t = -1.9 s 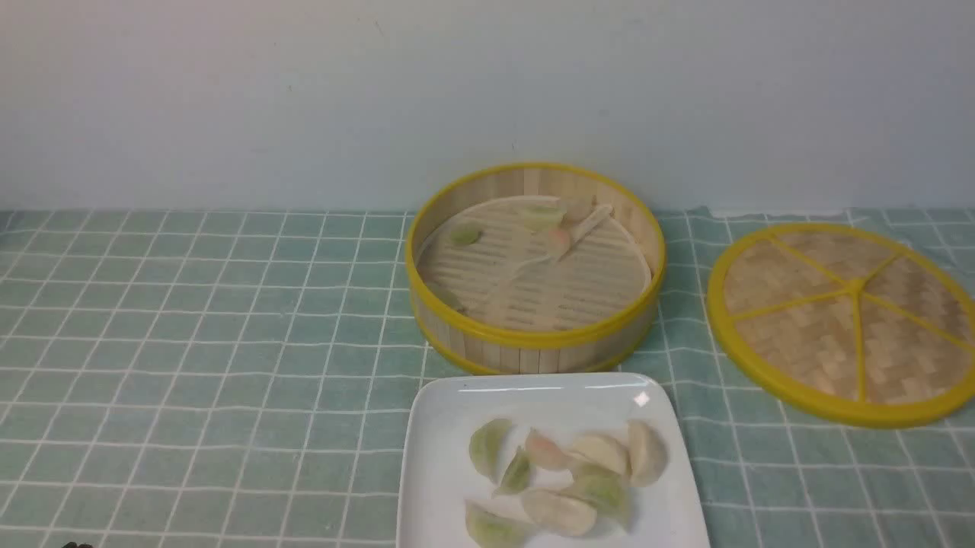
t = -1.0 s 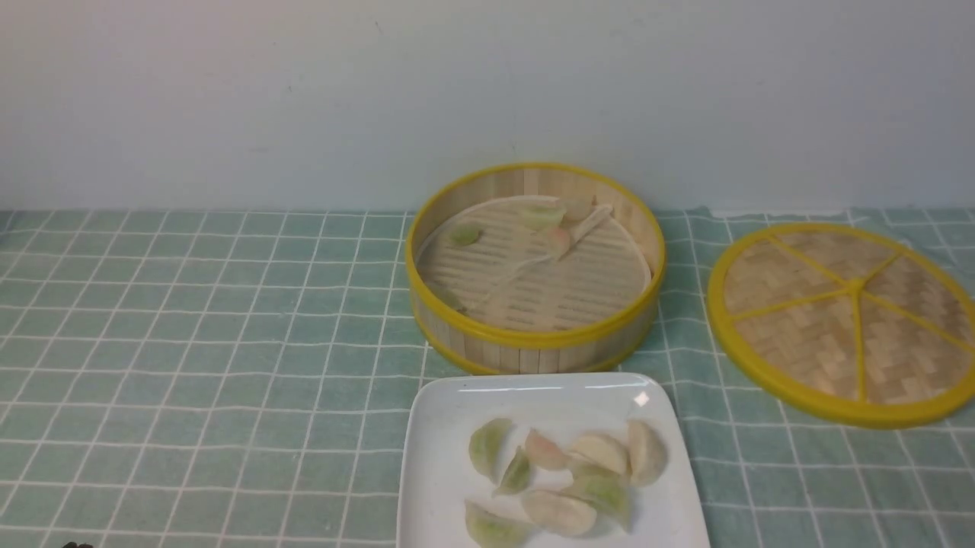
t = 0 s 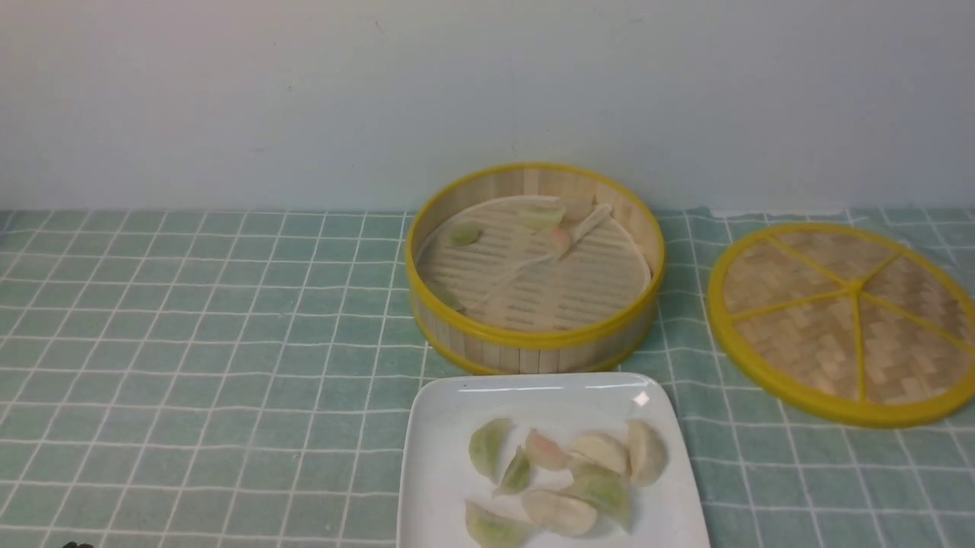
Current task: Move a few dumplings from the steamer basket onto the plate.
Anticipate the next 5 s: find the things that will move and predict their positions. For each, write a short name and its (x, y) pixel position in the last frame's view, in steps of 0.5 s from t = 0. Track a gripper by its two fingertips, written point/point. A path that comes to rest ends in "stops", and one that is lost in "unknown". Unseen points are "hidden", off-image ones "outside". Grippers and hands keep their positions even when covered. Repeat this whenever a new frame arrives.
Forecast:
pink dumpling: (558, 241) (558, 241) (558, 241) hidden (551, 227) (576, 189) (609, 396) (561, 425) stops
robot's right gripper: outside (691, 166)/(691, 166) (569, 210)/(570, 210) (542, 251)/(575, 240) (553, 233)/(569, 228) (586, 193)/(605, 186) (603, 388)/(620, 380) (541, 313)/(581, 280) (521, 214)/(557, 184) (524, 229)/(557, 201) (528, 220)/(544, 204)

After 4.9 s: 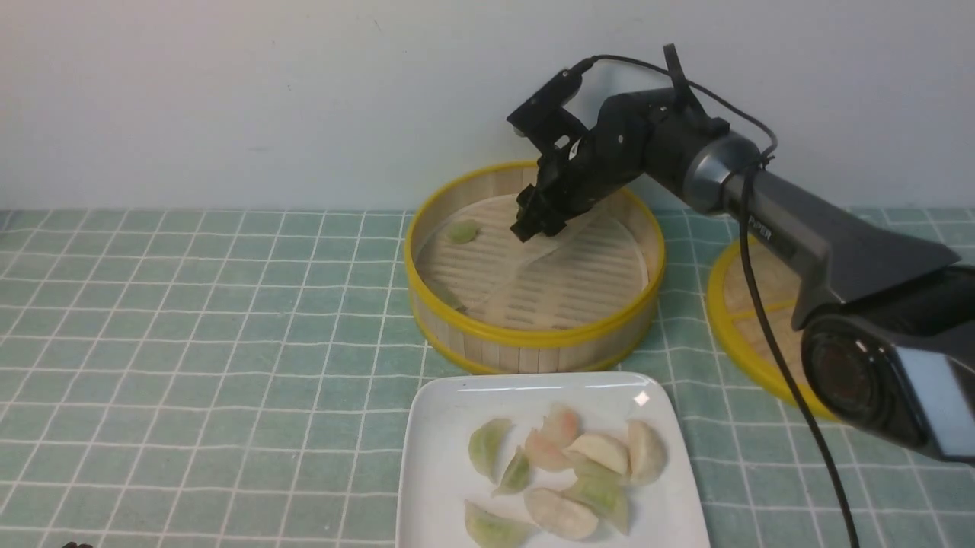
large pale green dumpling: hidden (551, 201) (568, 129) (631, 244) (553, 460) (549, 464) stops
robot's right gripper: (526, 222)/(547, 202) (558, 228)/(561, 225) (580, 144)/(584, 142) (651, 270)/(655, 268) (583, 457)/(594, 448) (631, 303)/(644, 295) outside outside outside outside outside

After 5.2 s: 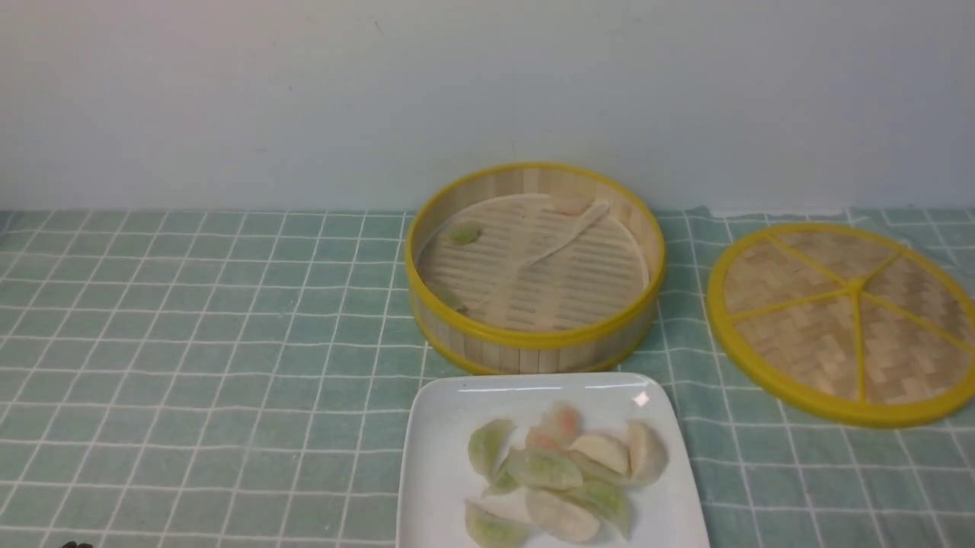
small green dumpling: (465, 233) (465, 233) (465, 233) (465, 233) (465, 233) hidden hidden hidden (436, 193) (441, 412) (450, 491)
robot's left gripper: outside outside (194, 219)/(194, 219) (428, 170)/(428, 170) (472, 181)/(475, 184) (465, 209)/(489, 233) (468, 235)/(474, 243) (466, 211)/(472, 220) (456, 165)/(465, 173) (454, 431)/(465, 437) (461, 450)/(490, 462)

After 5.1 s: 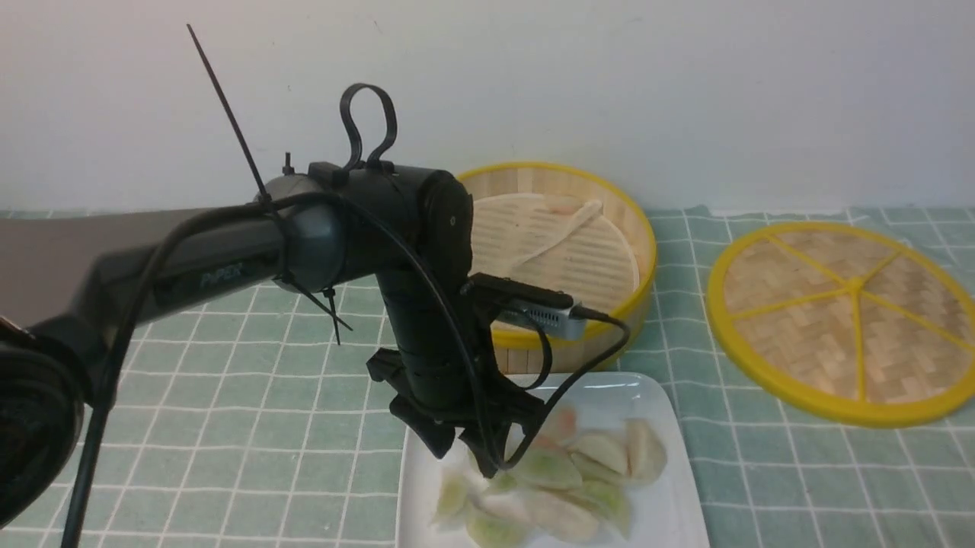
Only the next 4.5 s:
robot's left gripper: (455, 451)/(493, 466) (472, 318)/(476, 320) (238, 110)/(238, 110) outside (59, 408)/(59, 408) (63, 514)/(63, 514) outside stops

